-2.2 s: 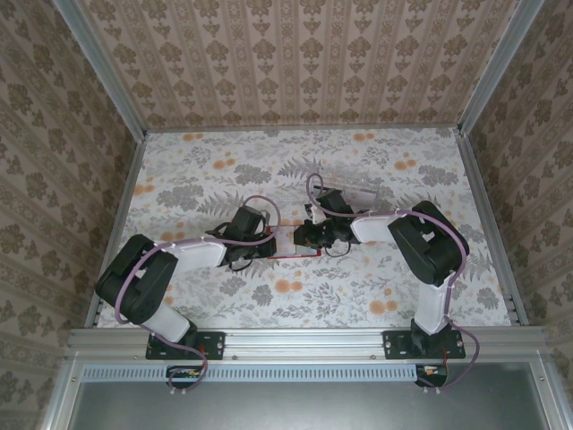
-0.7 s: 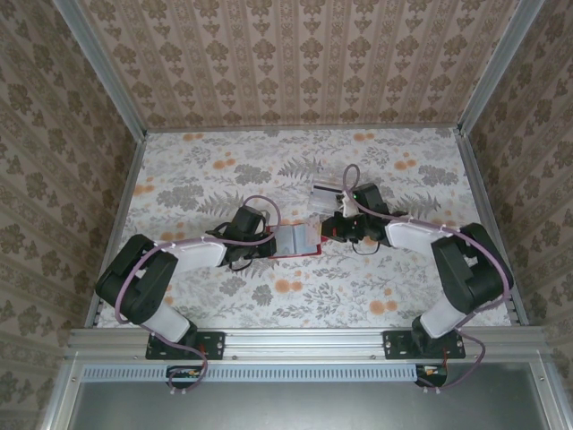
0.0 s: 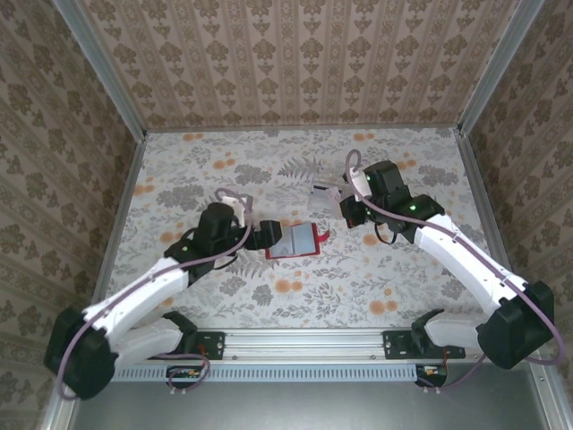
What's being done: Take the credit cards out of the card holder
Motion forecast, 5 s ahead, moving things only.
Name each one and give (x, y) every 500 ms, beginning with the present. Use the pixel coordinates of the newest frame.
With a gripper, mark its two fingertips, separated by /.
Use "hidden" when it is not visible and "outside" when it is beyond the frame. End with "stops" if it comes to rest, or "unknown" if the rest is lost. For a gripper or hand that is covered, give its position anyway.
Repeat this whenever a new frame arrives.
pale pink credit card: (340, 197) hidden hidden hidden hidden hidden (359, 198) stops
robot's left gripper: (254, 227)/(279, 227) (235, 244)/(260, 245) (232, 248)/(257, 248) (230, 249)/(255, 249) (229, 249)/(254, 248) (228, 250)/(253, 248) (229, 251)/(254, 249) (240, 254)/(261, 250) (256, 246)/(270, 242) (264, 247)/(277, 242) (269, 244)/(280, 241)
robot's right gripper: (342, 206)/(343, 206) (352, 201)/(353, 200) (360, 201)/(360, 201) (362, 200)/(363, 199) (361, 202)/(363, 195) (361, 196)/(364, 187) (359, 184)/(366, 175) (334, 211)/(343, 207) (317, 240)/(326, 237) (312, 242)/(319, 241) (310, 245)/(315, 244)

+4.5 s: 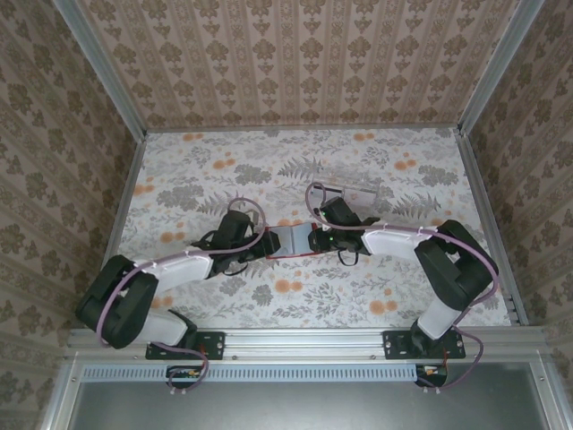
robot's left gripper: (264, 247)/(277, 243) (269, 244)/(280, 241) (270, 245)/(281, 241) (274, 244)/(286, 241) (282, 245)/(293, 242) (290, 238)/(301, 236) (271, 237)/(283, 234) (267, 239)/(279, 237) (263, 241)/(276, 239) stops

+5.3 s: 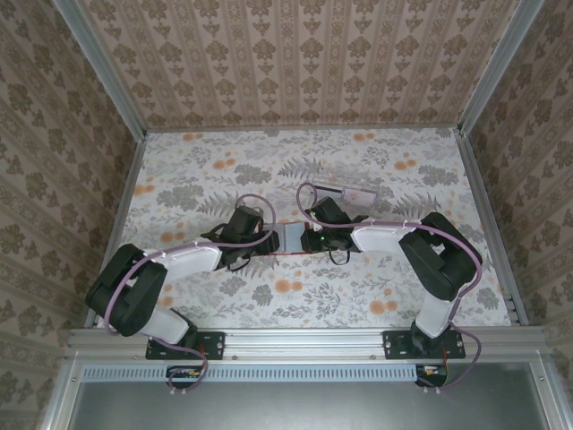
robot's left gripper: (262, 243)/(275, 241) (263, 244)/(276, 242) (268, 242)/(287, 239) (268, 240)/(293, 236) (267, 236)/(290, 232) (267, 233)/(268, 233) (266, 239)/(267, 239) stops
robot's right gripper: (304, 244)/(309, 243) (304, 244)/(309, 243) (304, 244)/(308, 244) (302, 244)/(309, 243) (313, 234)/(322, 233) (300, 235)/(304, 236) (290, 235)/(293, 236) stops

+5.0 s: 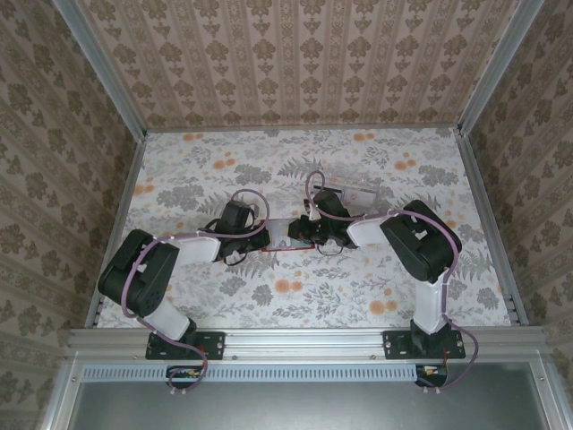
pale patterned credit card: (281, 234) (282, 233) (304, 230) (318, 215) (334, 195) (333, 193) hidden hidden hidden hidden hidden
robot's left gripper: (267, 239)/(267, 239) (267, 239)/(267, 239) (267, 239)/(267, 239) (264, 238)/(270, 237) (241, 228)/(266, 225) (232, 240)/(256, 238) (230, 243)/(255, 240) stops
robot's right gripper: (287, 234)/(290, 235) (289, 233)/(290, 234) (309, 229)/(309, 230) (322, 213)/(323, 214) (343, 198)/(343, 198) (336, 191)/(336, 190) (327, 189)/(328, 189) (329, 192)/(330, 192) (329, 188)/(329, 187) (329, 190)/(330, 189) (329, 195)/(331, 190)

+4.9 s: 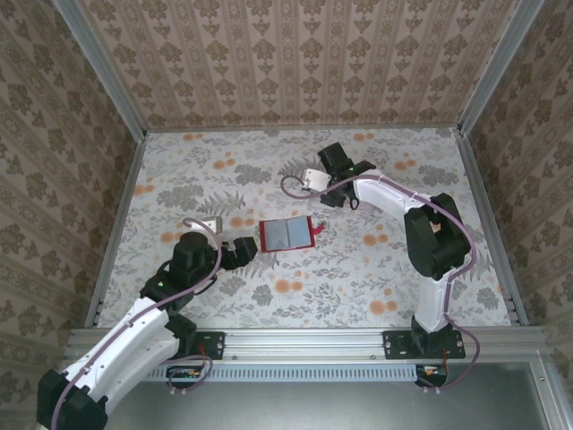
robot's left gripper: (227, 244)/(253, 240) (227, 245)/(252, 241) (226, 246)/(252, 242) (226, 246)/(251, 242) (234, 252)/(257, 247) (253, 242)/(266, 239) (260, 239)/(273, 235) (265, 239)/(276, 236) (267, 238)/(279, 235) (268, 238)/(279, 236) (275, 237)/(285, 235)
robot's right gripper: (329, 195)/(330, 190) (331, 189)/(334, 183) (335, 187)/(337, 181) (332, 185)/(335, 180) (325, 180)/(330, 177) (309, 228)/(313, 227) (307, 238)/(312, 237) stops

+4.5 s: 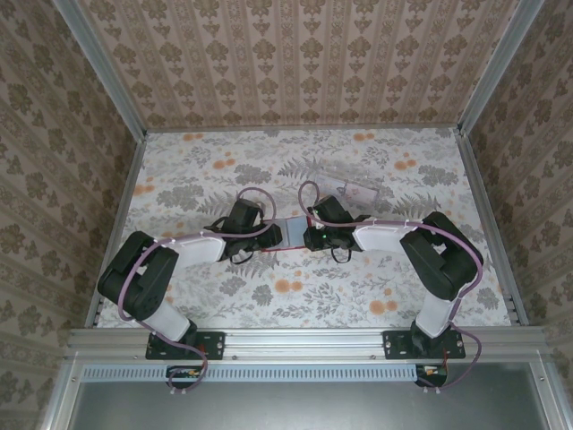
robot's left gripper: (268, 238)/(279, 236) (275, 237)/(285, 235) (283, 236)/(296, 233) (293, 232)/(306, 230) (280, 229)/(290, 226) (269, 234)/(270, 234) stops
robot's right gripper: (306, 241)/(311, 240) (306, 241)/(310, 240) (306, 241)/(310, 240) (316, 240)/(321, 239) (313, 234)/(318, 234) (291, 230)/(295, 230) (287, 231)/(291, 231) (286, 233)/(289, 233) (289, 231)/(290, 231) (292, 231)/(294, 232) (286, 232)/(289, 233)

